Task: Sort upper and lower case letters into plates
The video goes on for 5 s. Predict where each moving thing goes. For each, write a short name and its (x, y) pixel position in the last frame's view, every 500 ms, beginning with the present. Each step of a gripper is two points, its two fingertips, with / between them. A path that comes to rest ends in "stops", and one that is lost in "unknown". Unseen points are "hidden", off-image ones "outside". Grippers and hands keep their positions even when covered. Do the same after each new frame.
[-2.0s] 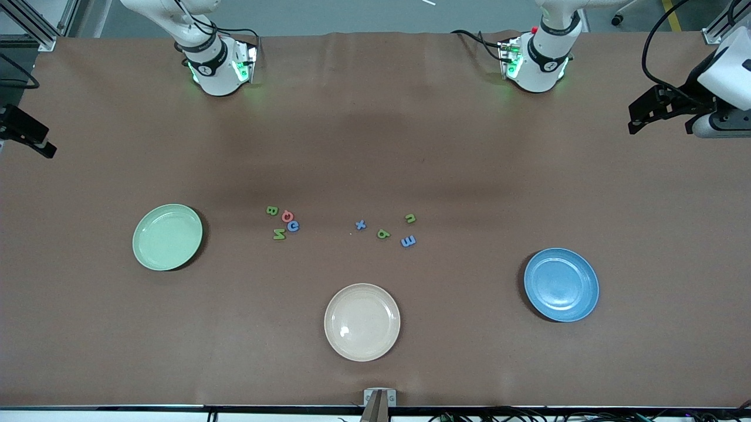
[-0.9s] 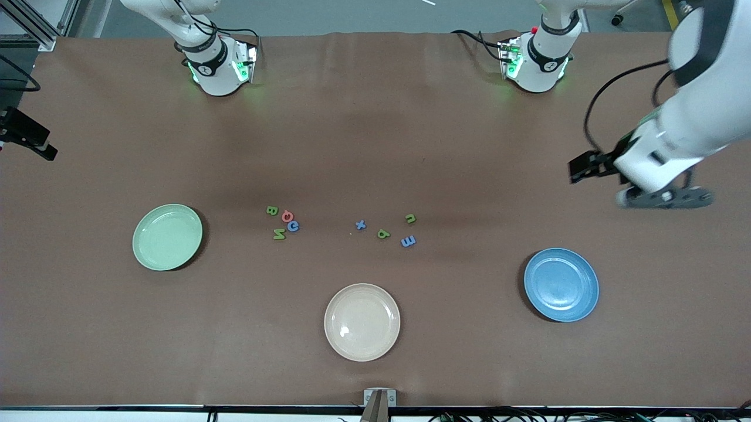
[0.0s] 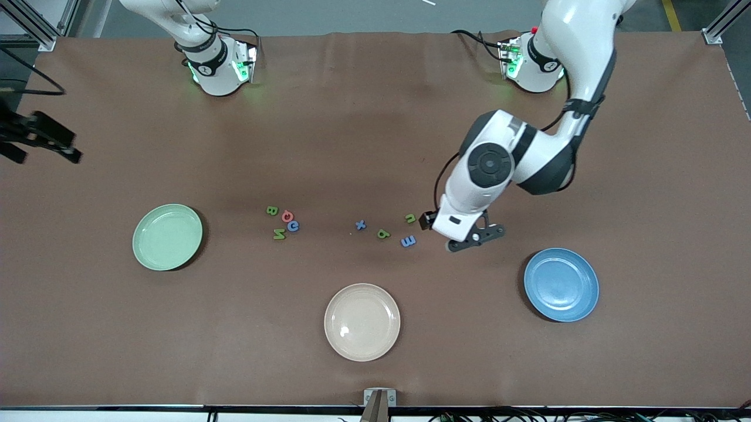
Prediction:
green letter u: (410, 218) hidden hidden hidden hidden hidden hidden hidden (571, 275) hidden hidden
robot's left gripper: (432, 227)/(464, 216) (411, 226)/(434, 217) (400, 224)/(419, 215) (400, 221)/(417, 213) (403, 220)/(417, 213) (408, 221)/(415, 217) (464, 254)/(471, 248) (542, 276)/(547, 268) (572, 276)/(578, 269) (562, 283)/(577, 264) (525, 281)/(547, 259)
robot's right gripper: (24, 159)/(75, 159) (149, 193)/(193, 184) (204, 206)/(244, 194) (240, 231)/(275, 225) (252, 237)/(283, 233) (257, 240)/(285, 236) (266, 238)/(288, 234) (268, 238)/(287, 235) (271, 238)/(282, 237) (260, 238)/(271, 237) (175, 233)/(187, 231)

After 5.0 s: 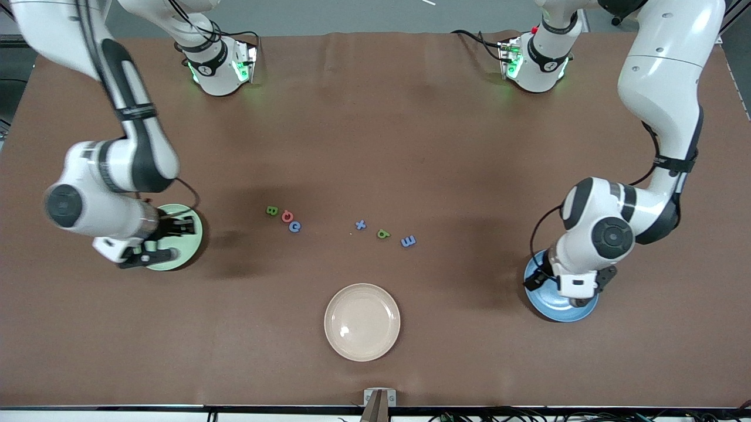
robot's left gripper: (527, 281)/(549, 259) (453, 261)/(480, 246) (415, 253)/(441, 242) (398, 248)/(422, 237) (401, 248)/(423, 238) (400, 245)/(419, 236) (407, 248)/(419, 242) (472, 274)/(483, 266) (541, 280)/(552, 271) (547, 281)/(563, 268) (505, 280)/(530, 258)
robot's right gripper: (179, 233)/(190, 231) (137, 234)/(148, 231) (153, 238)/(164, 236) (154, 240)/(165, 237) (148, 238)/(171, 232) (174, 231)/(205, 226) (232, 221)/(263, 218) (272, 226)/(302, 221) (285, 228)/(309, 224) (288, 229)/(304, 226) (289, 231)/(300, 228)

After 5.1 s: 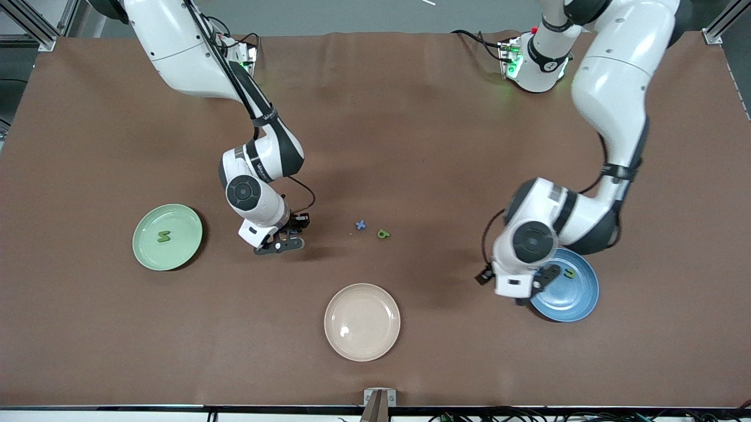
green letter p: (383, 234) (383, 234) (383, 234) hidden hidden hidden hidden hidden hidden hidden (552, 286)
robot's left gripper: (486, 275)/(511, 253) (420, 265)/(440, 241) (390, 253)/(405, 229) (380, 252)/(392, 231) (377, 248)/(387, 231) (378, 240)/(382, 233) (416, 268)/(420, 260) (496, 295)/(501, 286) (548, 289)/(553, 282) (543, 295)/(561, 272) (450, 270)/(470, 246)
robot's right gripper: (288, 231)/(299, 229) (248, 228)/(260, 226) (172, 217)/(183, 216) (136, 216)/(147, 215) (155, 223)/(166, 221) (168, 230)/(179, 228) (166, 232)/(185, 228) (180, 221)/(210, 217) (227, 209)/(258, 209) (245, 214)/(274, 214) (252, 214)/(277, 214)

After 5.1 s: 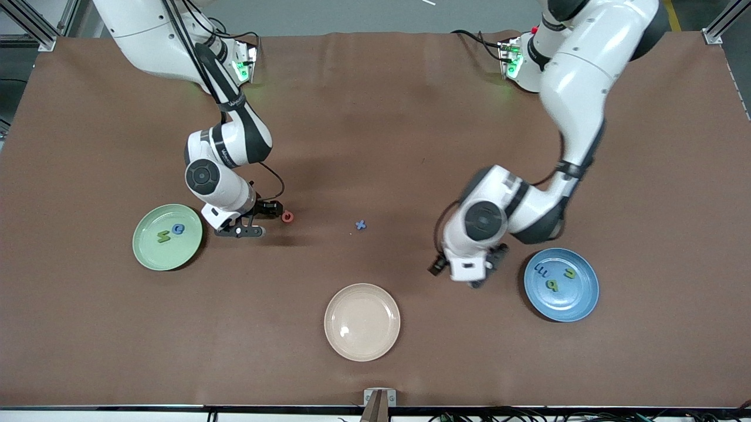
robot's left gripper: (439, 267)/(459, 242) (373, 239)/(394, 220) (351, 232)/(371, 217) (354, 231)/(369, 221) (356, 230)/(369, 222) (362, 231)/(369, 226) (401, 252)/(409, 247) (498, 287)/(506, 279) (563, 298)/(571, 292) (583, 295)/(591, 289) (578, 297)/(585, 291)
robot's right gripper: (253, 214)/(277, 214) (254, 213)/(276, 213) (257, 212)/(279, 212) (260, 212)/(277, 212) (265, 212)/(276, 212) (260, 209)/(270, 209) (203, 221)/(213, 219) (166, 242)/(177, 240) (176, 252)/(187, 248) (170, 244)/(198, 236) (220, 222)/(251, 221)

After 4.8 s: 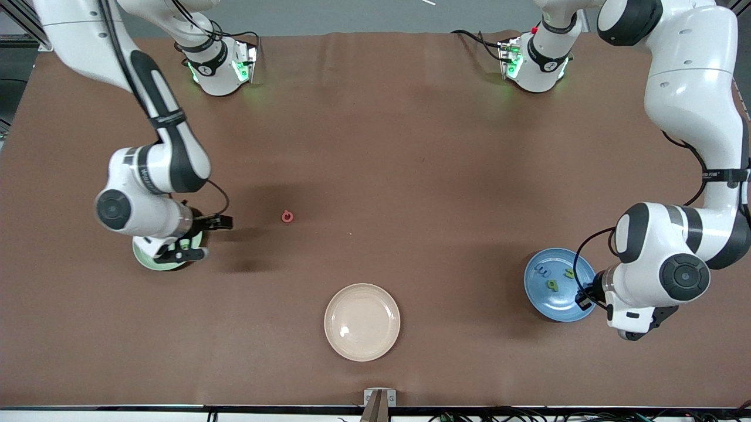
red letter Q: (287, 217) hidden hidden (287, 217) (287, 217) (287, 217) hidden hidden hidden (188, 238) (188, 238)
robot's left gripper: (583, 295)/(590, 289) (572, 294)/(581, 288) (578, 305)/(602, 286) (646, 294)/(683, 275) (682, 266)/(727, 248) (708, 216)/outside (707, 166)/outside (691, 151)/(741, 144) (683, 147)/(733, 142) (676, 144)/(726, 139) (667, 142)/(717, 139)
robot's right gripper: (200, 229)/(230, 226) (253, 215)/(284, 218) (271, 215)/(298, 220) (279, 215)/(298, 218) (283, 216)/(294, 218) (276, 215)/(287, 217) (207, 217)/(219, 217) (174, 233)/(185, 231) (180, 239)/(191, 237) (176, 239)/(195, 236) (161, 228)/(191, 222)

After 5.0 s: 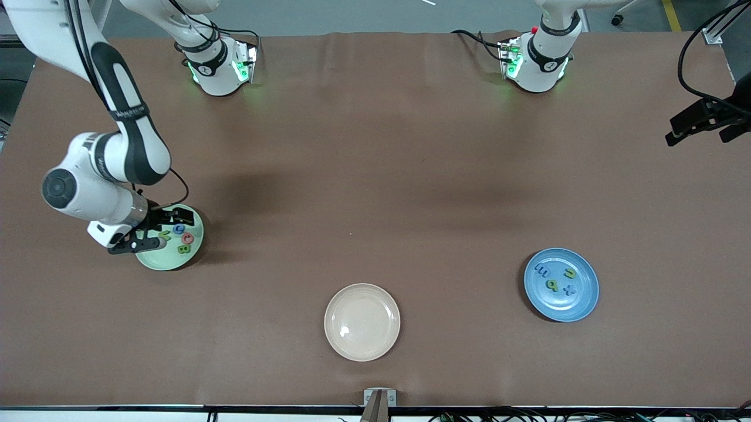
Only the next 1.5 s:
robot's left gripper: (668, 143)/(718, 139) (639, 135)/(690, 134) (634, 132)/(685, 130) (640, 132)/(692, 129)
robot's right gripper: (162, 228)/(192, 223) (137, 201)/(170, 197) (109, 175)/(146, 172) (50, 159)/(97, 157)

